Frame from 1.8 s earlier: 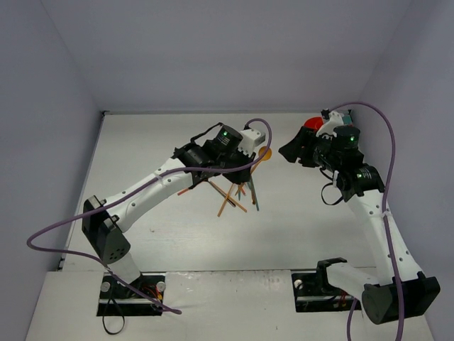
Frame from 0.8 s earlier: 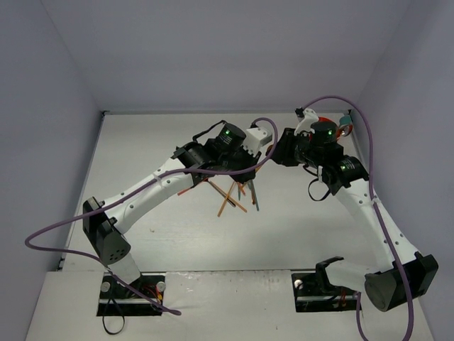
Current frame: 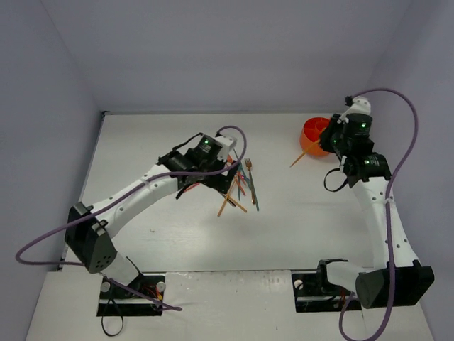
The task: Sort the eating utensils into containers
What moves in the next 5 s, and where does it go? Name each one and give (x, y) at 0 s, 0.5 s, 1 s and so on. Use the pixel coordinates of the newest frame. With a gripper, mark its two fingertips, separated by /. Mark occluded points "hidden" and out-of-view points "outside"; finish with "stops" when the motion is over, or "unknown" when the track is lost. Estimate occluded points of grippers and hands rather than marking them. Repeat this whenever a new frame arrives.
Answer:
yellow-orange plastic spoon: (311, 148) (327, 138) (339, 131) stops
robot's left gripper: (208, 175)/(229, 186) (144, 181)/(172, 183) (137, 191)/(165, 192) (138, 190)/(165, 191) (138, 190)/(166, 192) (141, 190)/(168, 192) (150, 190)/(176, 192) (145, 194)/(172, 194) (141, 199)/(169, 199) stops
robot's right gripper: (319, 135)/(323, 136) (361, 109)/(365, 110) (352, 114)/(356, 115) (344, 121)/(348, 122) (336, 119)/(348, 121) (334, 96)/(355, 99) (277, 119)/(296, 117) (249, 165)/(257, 164) (246, 171)/(251, 170) (244, 170)/(248, 169) (242, 167)/(244, 167)

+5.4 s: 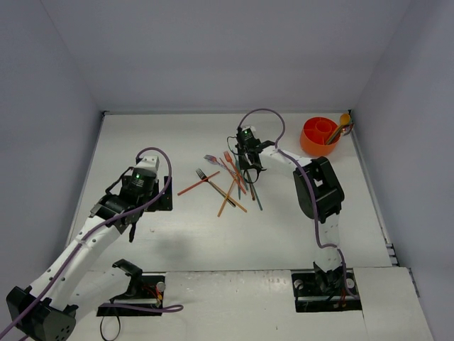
yellow-orange plastic spoon: (338, 129) (338, 129) (338, 129) (338, 129) hidden hidden (338, 129) (338, 127) (336, 124) (332, 122) (331, 121)
copper metal fork: (248, 178) (249, 177) (247, 175) (255, 161) (297, 113) (313, 104) hidden hidden hidden hidden hidden
robot's right gripper: (243, 167)/(247, 166) (245, 168)/(248, 167) (243, 167)/(246, 167) (244, 156)/(246, 155) (292, 97)/(294, 97) (312, 87)/(314, 87) (321, 87)/(323, 88) (319, 96)/(322, 96) (313, 112)/(316, 113) (309, 111)/(311, 112) (307, 113)/(311, 114)

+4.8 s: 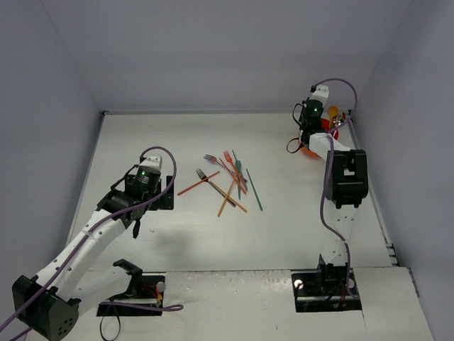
iridescent metal fork: (225, 167) (225, 167) (225, 167) (225, 167) (225, 167) (225, 167) (224, 166) (213, 153) (239, 119) (290, 104) (310, 108)
red-orange chopstick: (233, 176) (233, 176) (233, 176) (233, 176) (233, 176) (233, 176) (232, 176) (222, 183) stops
robot's right gripper: (308, 112)/(310, 112) (307, 111)/(313, 113) (292, 101)/(307, 101) (225, 153)/(234, 148) (212, 173)/(219, 167) (214, 167)/(220, 162) (215, 167)/(218, 164) (204, 150)/(205, 149) (212, 124)/(214, 122) (301, 84)/(303, 84) (314, 88)/(317, 88)

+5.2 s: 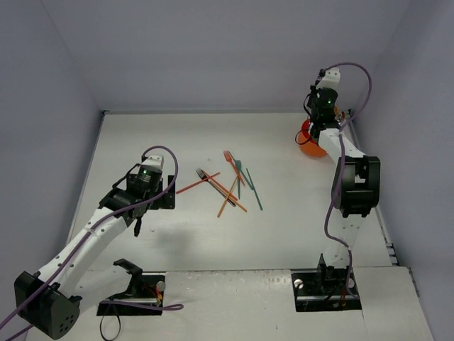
robot's left gripper: (143, 199)/(170, 200) (144, 199)/(171, 200) (145, 200)/(172, 201) (145, 200)/(172, 201) (144, 199)/(171, 200) (144, 198)/(171, 199) (167, 190)/(189, 192) (185, 171)/(199, 171) (194, 175)/(201, 175) (200, 174)/(204, 174) (202, 174)/(204, 174)
robot's right gripper: (316, 91)/(318, 91) (314, 101)/(316, 102) (310, 112)/(315, 113) (308, 105)/(320, 107) (257, 120)/(270, 117) (219, 177)/(229, 171) (218, 185)/(227, 179) (240, 181)/(251, 175) (251, 188)/(263, 182) (254, 191)/(266, 185) (254, 192)/(266, 186)

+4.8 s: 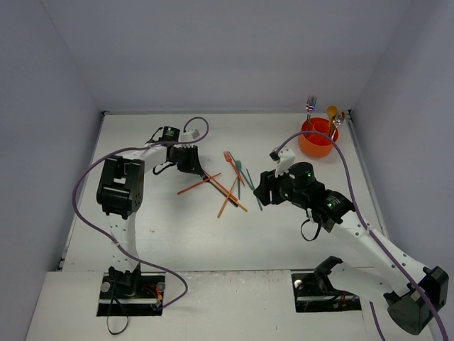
black metal fork: (217, 188) (214, 181) (207, 166) (203, 151) (210, 140) (219, 142) (229, 154) (229, 158) (261, 142) (307, 103) (309, 108)
red-orange chopstick: (199, 183) (196, 181) (194, 183) (200, 200) stops
robot's left gripper: (202, 174)/(204, 174) (196, 167)/(198, 167) (190, 154)/(192, 154) (188, 135)/(190, 135) (187, 114)/(189, 114) (208, 123)/(209, 124) (218, 130)/(219, 131) (217, 133)/(219, 134) (169, 126)/(192, 128) (129, 181)/(157, 180) (121, 190)/(149, 188)
robot's right gripper: (254, 191)/(266, 186) (255, 192)/(266, 186) (256, 193)/(268, 187) (257, 194)/(269, 188) (244, 165)/(257, 158) (224, 152)/(236, 144) (220, 152)/(228, 146) (223, 151)/(224, 150) (252, 139)/(254, 138) (305, 96)/(307, 96) (310, 98)/(313, 98)

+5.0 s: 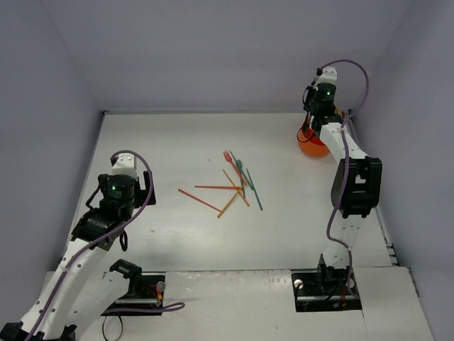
black metal fork: (309, 108) (309, 113) (309, 117) hidden (308, 117) (308, 117) (308, 117) (308, 117) hidden hidden hidden
orange plastic fork: (236, 168) (236, 168) (236, 168) (236, 168) (236, 168) (236, 168) (233, 169) (232, 163) (273, 122) (299, 103) (309, 110)
robot's right gripper: (310, 98)/(312, 98) (313, 101)/(315, 102) (310, 112)/(314, 112) (304, 117)/(313, 118) (241, 143)/(250, 140) (230, 166)/(236, 163) (229, 167)/(234, 164) (225, 161)/(227, 160) (237, 121)/(240, 120) (307, 97)/(310, 97) (312, 103)/(315, 103)

